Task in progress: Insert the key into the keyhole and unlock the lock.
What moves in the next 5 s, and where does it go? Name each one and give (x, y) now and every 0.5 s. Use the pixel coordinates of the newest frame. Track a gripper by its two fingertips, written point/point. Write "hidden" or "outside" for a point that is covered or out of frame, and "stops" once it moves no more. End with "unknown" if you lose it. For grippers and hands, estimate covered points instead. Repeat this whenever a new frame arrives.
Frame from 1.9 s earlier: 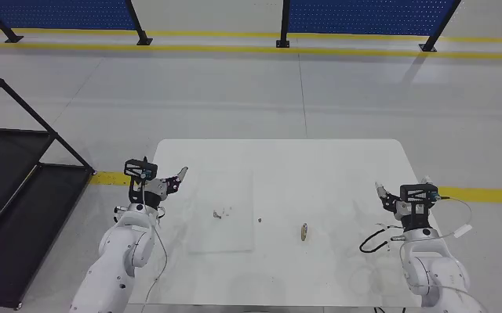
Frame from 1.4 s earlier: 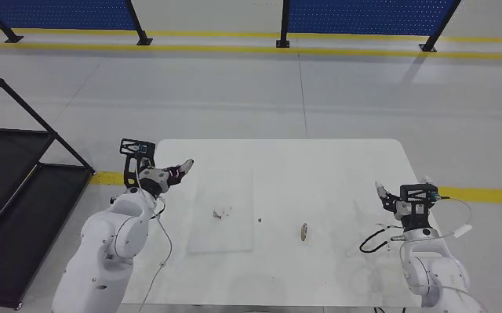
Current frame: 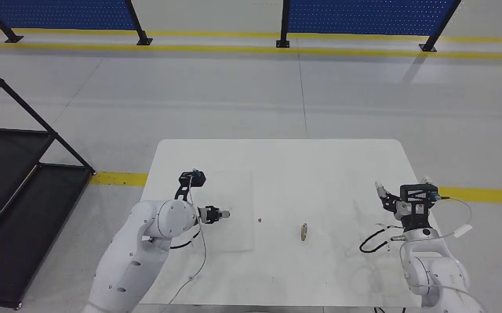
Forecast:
small silver key: hidden (217, 215) hidden hidden hidden (218, 201) (209, 196) (201, 196) stops
robot's left gripper: (191, 213)/(231, 213) (205, 214)/(220, 214) (211, 214)/(222, 214) (216, 215)/(218, 215) (215, 210)/(215, 210) (224, 198)/(224, 198) (201, 195)/(201, 194) (196, 194)/(196, 194) stops
robot's right gripper: (373, 183)/(427, 181) (373, 183)/(427, 181) (373, 183)/(427, 181) (373, 183)/(427, 181) (373, 183)/(427, 181) (373, 183)/(427, 181) (373, 183)/(427, 181) (373, 183)/(427, 181) (346, 186)/(398, 173) (301, 219)/(344, 200) (282, 228)/(327, 217)

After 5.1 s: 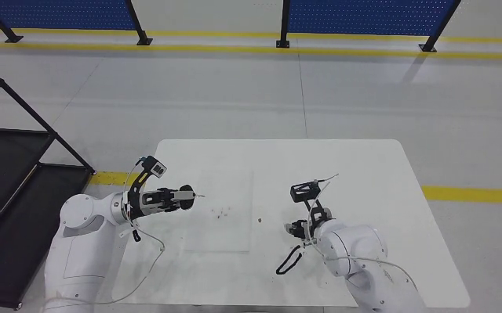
brass padlock: hidden hidden (304, 232) (304, 232) (304, 232) (304, 232) (298, 228) (282, 216) (272, 204) (273, 196) (272, 193)
robot's right gripper: (282, 228)/(327, 217) (282, 226)/(327, 216) (286, 226)/(329, 215) (283, 234)/(325, 223) (292, 232)/(312, 227) (296, 232)/(309, 229) (299, 230)/(300, 230) (270, 212)/(271, 212) (265, 206)/(266, 207) (267, 191)/(267, 191) (266, 190)/(266, 191)

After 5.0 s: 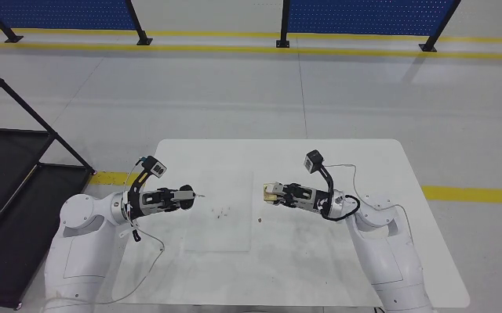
small silver key: (198, 196) (202, 191) (228, 196) (234, 195) (240, 193) (244, 192) (254, 191) (258, 193) (257, 192) (251, 193) (244, 192)
robot's left gripper: (196, 194)/(196, 194) (199, 190)/(199, 189) (226, 195)/(226, 194) (241, 191)/(241, 191) (241, 191)/(241, 191) (241, 191)/(241, 191) (251, 189)/(251, 189) (254, 192)/(254, 192) (257, 191)/(257, 191) (245, 192)/(245, 192) (241, 191)/(241, 191)

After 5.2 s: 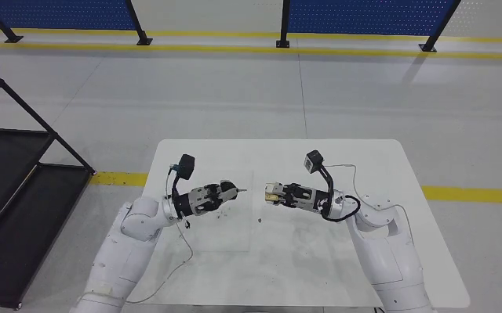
small silver key: (241, 190) (243, 186) (243, 182) (242, 181) (243, 185) (243, 188) (244, 194) (244, 199) (243, 204) stops
brass padlock: (274, 193) (274, 193) (274, 193) (274, 193) (274, 193) (274, 193) (274, 193) (271, 195) (266, 199) (263, 201) (262, 201)
robot's left gripper: (238, 189)/(238, 189) (243, 184)/(243, 184) (242, 178)/(242, 178) (242, 186)/(242, 187) (242, 187)/(242, 187) (243, 198)/(243, 198) (242, 199)/(242, 199) (242, 202)/(242, 202) (241, 208)/(241, 209) stops
robot's right gripper: (266, 190)/(266, 191) (266, 190)/(266, 191) (266, 190)/(266, 191) (266, 190)/(266, 191) (266, 190)/(266, 191) (266, 190)/(266, 191) (266, 190)/(266, 191) (264, 193)/(264, 193) (257, 199)/(257, 199) (254, 200)/(254, 200) (252, 201)/(252, 201)

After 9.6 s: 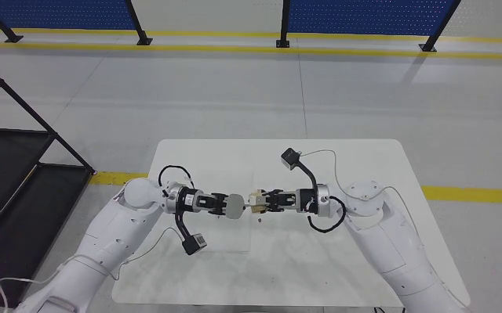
robot's left gripper: (246, 209)/(246, 209) (247, 207)/(247, 207) (249, 209)/(249, 209) (244, 203)/(249, 205) (230, 171)/(237, 203) (227, 161)/(233, 205) (217, 145)/(230, 199) (217, 142)/(226, 179) (219, 141)/(228, 174) (229, 135)/(234, 151) (240, 180)/(234, 180)

